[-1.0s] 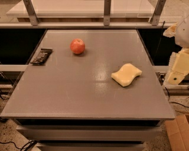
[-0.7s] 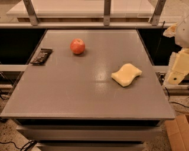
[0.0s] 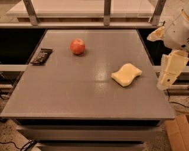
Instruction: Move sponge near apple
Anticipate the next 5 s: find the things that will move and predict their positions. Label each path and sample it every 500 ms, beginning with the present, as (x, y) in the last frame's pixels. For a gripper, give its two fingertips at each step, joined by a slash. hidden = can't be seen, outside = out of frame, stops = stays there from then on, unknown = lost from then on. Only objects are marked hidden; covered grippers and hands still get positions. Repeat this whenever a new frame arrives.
yellow sponge: (126, 75) (126, 75) (126, 75) (126, 75) (126, 75) (126, 75) (126, 75) (126, 75) (122, 71) (121, 70) (120, 68)
robot gripper: (147, 39)/(162, 88) (133, 43)/(154, 91) (130, 41)/(152, 90) (123, 38)/(146, 87) (111, 38)/(139, 83) (106, 42)/(136, 82) (104, 47)/(136, 81) (107, 52)/(135, 80) (113, 61)/(129, 77) (114, 61)/(128, 75) (116, 61)/(127, 74)

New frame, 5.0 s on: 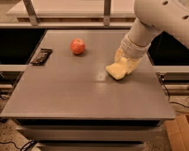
yellow sponge: (120, 68) (120, 63) (119, 59) (115, 55) (107, 48) (96, 44) (91, 45) (90, 46) (89, 47) (90, 48) (93, 53)
robot gripper: (116, 61)/(127, 74) (116, 55)/(128, 69) (115, 51)/(126, 65) (111, 48)/(122, 61) (104, 42)/(115, 53) (93, 38)/(104, 48) (88, 39)/(98, 48) (87, 40)/(98, 49) (86, 40)/(97, 50) (82, 37)/(100, 51) (76, 29)/(109, 53)

